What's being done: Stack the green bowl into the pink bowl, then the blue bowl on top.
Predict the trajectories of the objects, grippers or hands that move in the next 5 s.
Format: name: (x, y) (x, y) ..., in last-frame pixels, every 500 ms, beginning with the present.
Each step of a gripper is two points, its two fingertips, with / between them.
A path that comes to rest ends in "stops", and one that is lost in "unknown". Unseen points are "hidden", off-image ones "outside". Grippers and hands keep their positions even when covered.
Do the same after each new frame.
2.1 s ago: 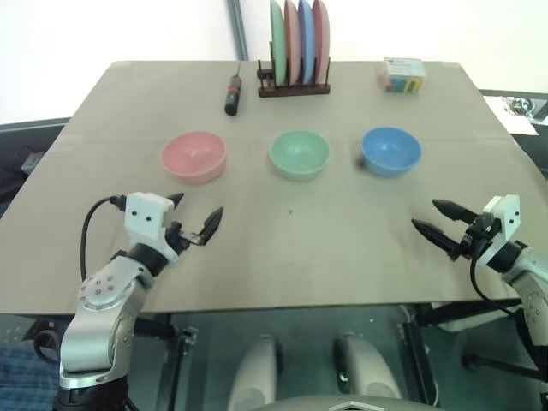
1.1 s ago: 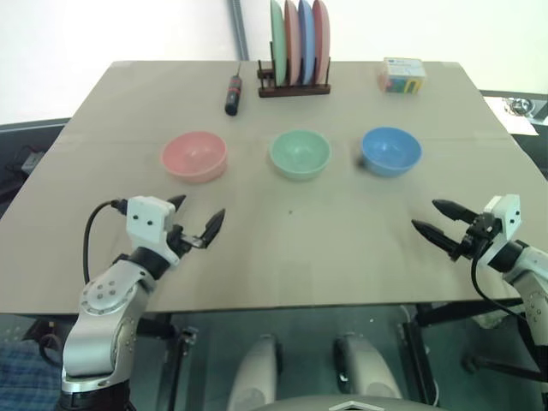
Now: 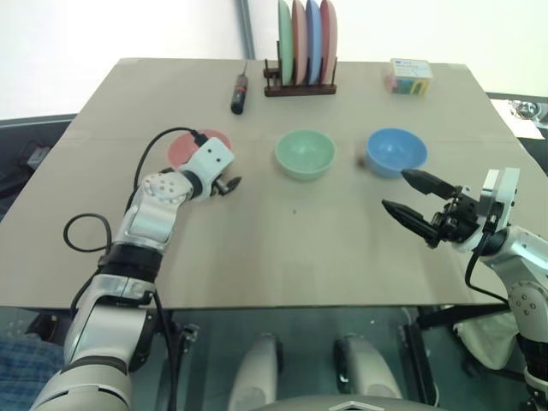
pink bowl: (195, 157) (198, 152) (279, 193) (313, 197) (313, 197) (309, 198) stops
green bowl: (301, 155) (301, 155) (311, 152) (313, 151) (311, 151) (305, 151) (305, 151) (304, 149) (302, 141) (295, 139) (289, 140)
left gripper: (208, 158)/(241, 177) (222, 167)/(229, 172) (288, 215)/(292, 223) (320, 222)/(323, 237) (304, 199)/(311, 238) (235, 167)/(261, 195) (188, 193)/(219, 214) (185, 201)/(219, 221) (185, 201)/(219, 221) (187, 197)/(221, 219) (189, 193)/(224, 216)
right gripper: (401, 171)/(382, 200) (403, 173)/(384, 202) (401, 175)/(381, 203) (398, 175)/(378, 203) (394, 170)/(376, 199) (376, 152)/(365, 182) (327, 146)/(337, 176) (313, 143)/(322, 173) (314, 158)/(320, 173) (315, 157)/(318, 163) (310, 147)/(316, 161)

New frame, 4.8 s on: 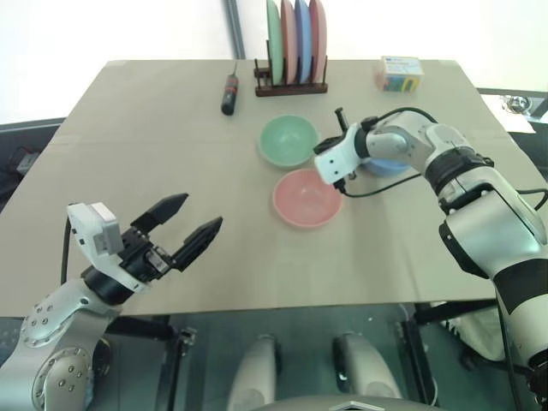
green bowl: (289, 141) (289, 139) (289, 139) (289, 139) (294, 139) (298, 138) (298, 138) (299, 138) (298, 133) (301, 113) (323, 135)
left gripper: (188, 193)/(223, 217) (191, 192)/(225, 215) (188, 199)/(223, 220) (192, 182)/(225, 207) (208, 153)/(236, 182) (250, 129)/(267, 161) (273, 138)/(281, 173) (292, 143)/(295, 174) (301, 150)/(301, 169) (301, 140)/(301, 149) (310, 161)/(308, 170)
right gripper: (313, 150)/(316, 156) (304, 144)/(315, 169) (290, 139)/(301, 177) (328, 119)/(331, 160) (367, 106)/(352, 148) (413, 149)/(385, 178) (432, 154)/(400, 180) (437, 152)/(403, 179) (439, 151)/(404, 179) stops

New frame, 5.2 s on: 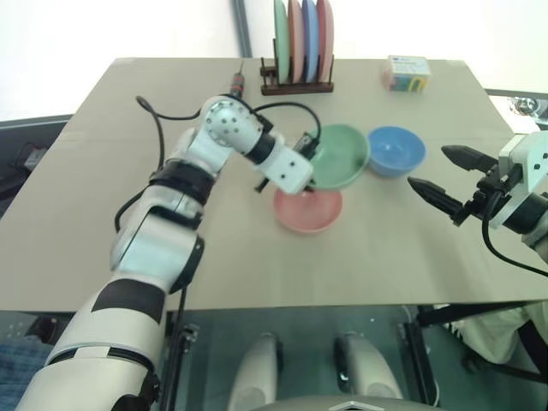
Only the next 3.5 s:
green bowl: (335, 157) (306, 196) stops
blue bowl: (391, 152) (391, 152) (391, 152) (391, 152) (391, 152) (392, 140) (333, 141) (307, 198)
left gripper: (315, 182)/(312, 190) (309, 176)/(289, 212) (280, 151)/(282, 192) (223, 160)/(245, 191) (193, 178)/(219, 208) (195, 172)/(220, 203) (200, 165)/(223, 197) (204, 166)/(227, 197)
right gripper: (441, 148)/(407, 178) (443, 153)/(410, 183) (432, 152)/(407, 184) (410, 147)/(394, 177) (390, 154)/(380, 176) (379, 163)/(374, 170) (341, 166)/(325, 186) (308, 187)/(313, 219)

